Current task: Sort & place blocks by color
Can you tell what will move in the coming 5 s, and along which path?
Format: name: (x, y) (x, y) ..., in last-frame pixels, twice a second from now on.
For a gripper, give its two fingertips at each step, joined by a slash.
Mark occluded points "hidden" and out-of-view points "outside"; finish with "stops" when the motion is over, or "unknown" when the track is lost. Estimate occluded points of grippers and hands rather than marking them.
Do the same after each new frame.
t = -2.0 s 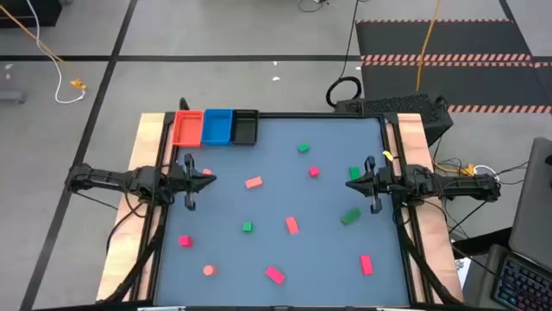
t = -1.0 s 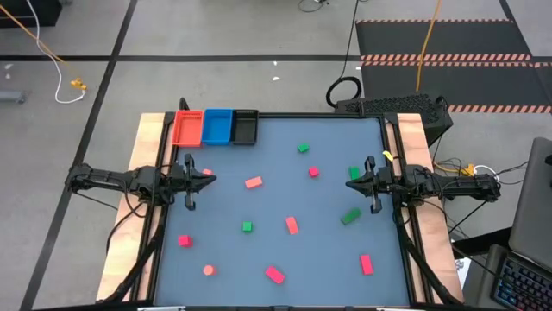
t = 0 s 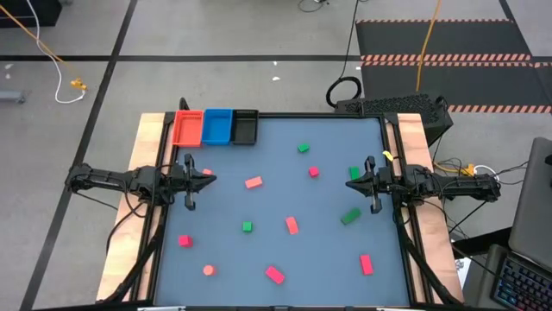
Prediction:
robot's left gripper: (216, 178)/(217, 179) (216, 178)/(217, 179) (216, 178)/(217, 179) (216, 178)/(217, 179) (216, 178)/(217, 179) (216, 178)/(217, 179) (216, 178)/(216, 178) (215, 175)/(215, 175) (206, 157)/(206, 159) (214, 146)/(219, 156) (241, 141)/(250, 153)
robot's right gripper: (345, 187)/(345, 187) (345, 187)/(345, 187) (345, 187)/(345, 187) (345, 187)/(345, 187) (345, 187)/(345, 187) (345, 187)/(345, 187) (349, 182)/(349, 182) (353, 178)/(353, 178) (354, 175)/(354, 174) (351, 167)/(352, 154) (319, 165)/(326, 151)

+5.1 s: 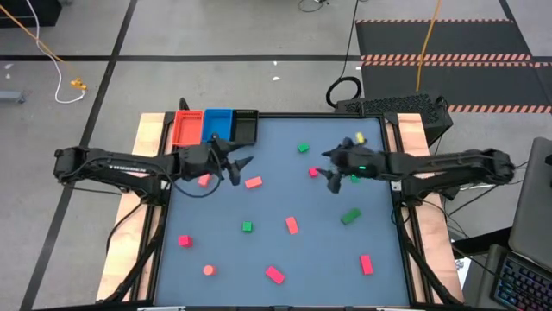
red cube: (313, 172) (313, 172) hidden hidden (279, 164) (276, 163) (275, 160) (275, 162) (275, 163) (270, 158) (256, 145)
robot's left gripper: (247, 144)/(254, 157) (249, 147)/(254, 160) (247, 150)/(253, 162) (247, 150)/(253, 163) (249, 148)/(255, 162) (259, 158)/(263, 173) (265, 160)/(271, 174) (273, 159)/(279, 174) (272, 156)/(279, 169) (270, 155)/(275, 162) (252, 142)/(258, 147)
robot's right gripper: (315, 170)/(321, 156) (312, 177)/(317, 164) (309, 176)/(313, 165) (310, 174)/(313, 166) (282, 168)/(285, 160) (273, 169)/(273, 163) (272, 166)/(271, 160) (271, 169)/(271, 162) (271, 168)/(271, 162) (271, 170)/(271, 163) (274, 179)/(274, 171)

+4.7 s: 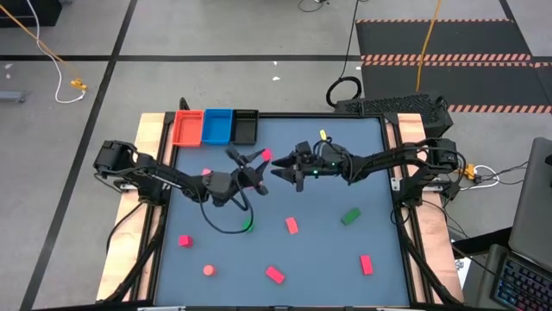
red cube: (267, 155) (248, 139) (228, 120) hidden hidden hidden (222, 128) stops
robot's left gripper: (264, 151)/(269, 157) (245, 135)/(251, 141) (223, 116)/(229, 120) (216, 117)/(223, 121) (212, 122)/(227, 131) (201, 164)/(213, 171) (193, 171)/(206, 177) (199, 172)/(212, 177) (199, 177)/(207, 181) (209, 167)/(215, 170) (212, 139)/(217, 142)
robot's right gripper: (271, 172)/(272, 164) (277, 185)/(277, 177) (283, 186)/(282, 177) (290, 179)/(288, 169) (300, 179)/(298, 168) stops

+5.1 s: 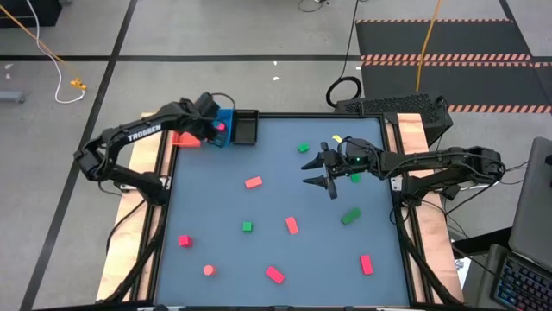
salmon rectangular block: hidden (198, 115) (196, 122) (194, 129) (192, 136) stops
robot's left gripper: (209, 135)/(215, 138) (191, 125)/(198, 126) (190, 124)/(197, 126) (186, 128)/(199, 131) (189, 144)/(206, 148) (201, 176)/(212, 183) (239, 196)/(246, 207) (248, 212)/(250, 228) (249, 219)/(249, 234) stops

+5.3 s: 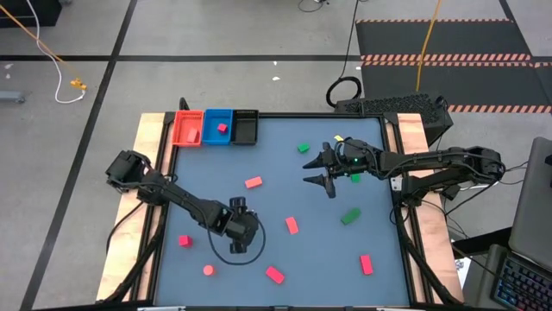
robot's left gripper: (250, 218)/(250, 233) (247, 221)/(247, 228) (250, 206)/(251, 213) (259, 144)/(261, 151) (248, 125)/(251, 130) (242, 119)/(252, 134) (253, 123)/(262, 134) (276, 149)/(279, 160) (268, 169)/(270, 179) (270, 175)/(271, 187) (265, 175)/(265, 187)
robot's right gripper: (303, 179)/(302, 168) (303, 179)/(302, 168) (302, 178)/(302, 167) (304, 175)/(303, 164) (307, 175)/(306, 164) (307, 175)/(307, 164) (310, 165)/(313, 154) (313, 175)/(315, 165) (317, 159)/(323, 150) (315, 141)/(321, 134) (311, 184)/(314, 174)

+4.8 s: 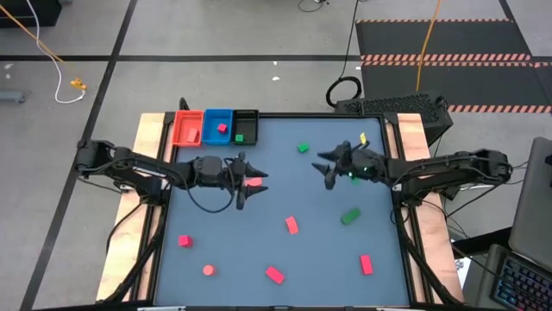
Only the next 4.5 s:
green cylinder: (350, 216) (350, 216) hidden hidden hidden hidden hidden (316, 208) (299, 197) (283, 186)
robot's right gripper: (312, 164)/(316, 156) (319, 215)/(319, 204) (349, 224)/(347, 212) (357, 222)/(354, 210) (351, 216)/(349, 205) (351, 213)/(348, 202) (347, 218)/(346, 213) (305, 210)/(305, 204) (280, 191)/(280, 185) (276, 188)/(276, 181)

